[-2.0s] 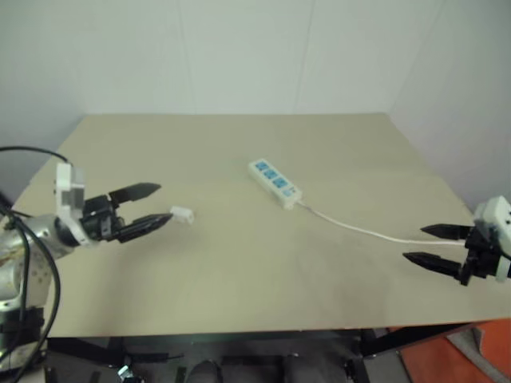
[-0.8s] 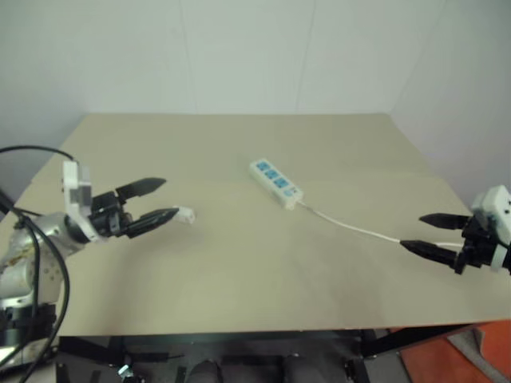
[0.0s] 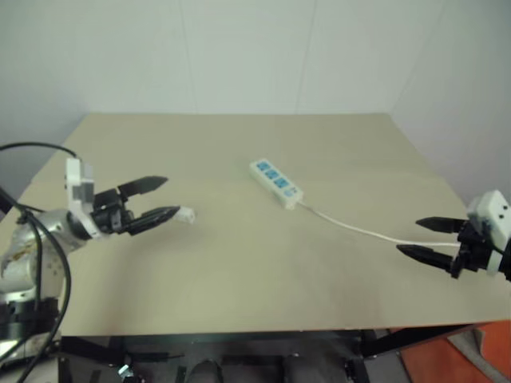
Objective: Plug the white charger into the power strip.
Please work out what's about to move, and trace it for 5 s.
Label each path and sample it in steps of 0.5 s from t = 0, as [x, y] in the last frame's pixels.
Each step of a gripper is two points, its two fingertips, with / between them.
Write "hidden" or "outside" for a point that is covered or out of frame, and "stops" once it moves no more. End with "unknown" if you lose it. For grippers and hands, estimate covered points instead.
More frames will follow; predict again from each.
white power strip with blue sockets: [275, 184] [275, 184] [275, 185] [271, 193] [273, 208] [275, 214] [276, 219] [275, 219] [274, 219] [269, 251] [238, 255]
left gripper: [168, 179]/[180, 207] [180, 184]/[192, 213] [181, 190]/[195, 220] [183, 193]/[195, 221] [183, 191]/[194, 219] [185, 189]/[196, 217] [187, 188]/[198, 215] [187, 187]/[198, 215] [187, 185]/[198, 213] [198, 162]/[207, 193] [182, 195]/[179, 220]
right gripper: [415, 222]/[396, 247] [349, 203]/[331, 221] [320, 212]/[310, 221] [313, 226]/[308, 231] [314, 235]/[304, 241] [309, 229]/[290, 238] [304, 227]/[277, 239] [299, 229]/[271, 239] [299, 229]/[272, 238] [304, 246]/[289, 272] [273, 244]/[262, 273]

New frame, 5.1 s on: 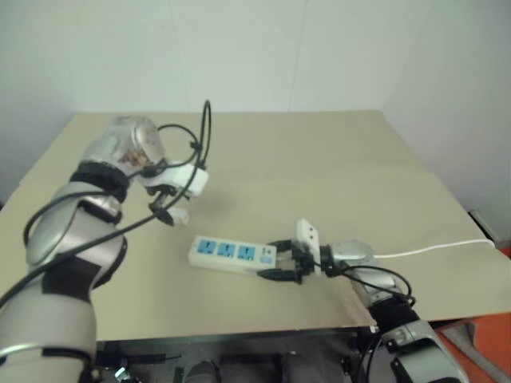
white charger: [177, 215] [177, 215] [177, 215] [189, 207] [206, 185] [219, 200] [235, 233] [244, 241] stops
left gripper: [179, 201]/[173, 225] [183, 204]/[180, 228] [181, 207]/[176, 231] [193, 202]/[191, 215] [211, 175]/[212, 185] [223, 185]/[226, 195] [238, 218]/[241, 228] [248, 227]/[251, 237] stops

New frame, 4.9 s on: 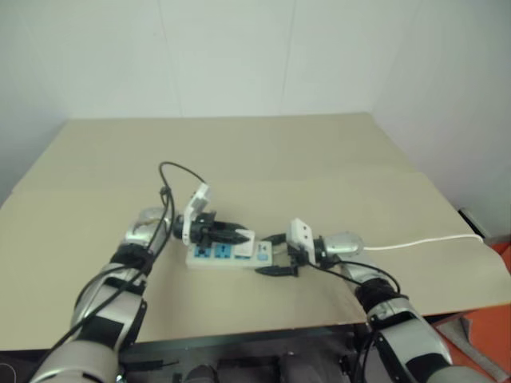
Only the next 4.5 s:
white charger: [244, 243] [242, 246] [239, 251] [239, 254] [239, 256] [239, 256] [243, 254] [248, 253] stops
left gripper: [248, 229]/[250, 239] [246, 232]/[248, 243] [244, 240]/[244, 252] [244, 243]/[244, 255] [244, 245]/[244, 259] [236, 243]/[234, 273] [204, 227]/[204, 259] [174, 211]/[177, 240] [154, 195]/[160, 220] [145, 188]/[153, 210]
right gripper: [259, 241]/[255, 270] [259, 241]/[255, 271] [257, 243]/[252, 274] [258, 244]/[253, 274] [258, 246]/[252, 276] [259, 246]/[253, 277] [267, 246]/[261, 279] [290, 231]/[288, 262] [312, 207]/[306, 240] [319, 193]/[311, 226]

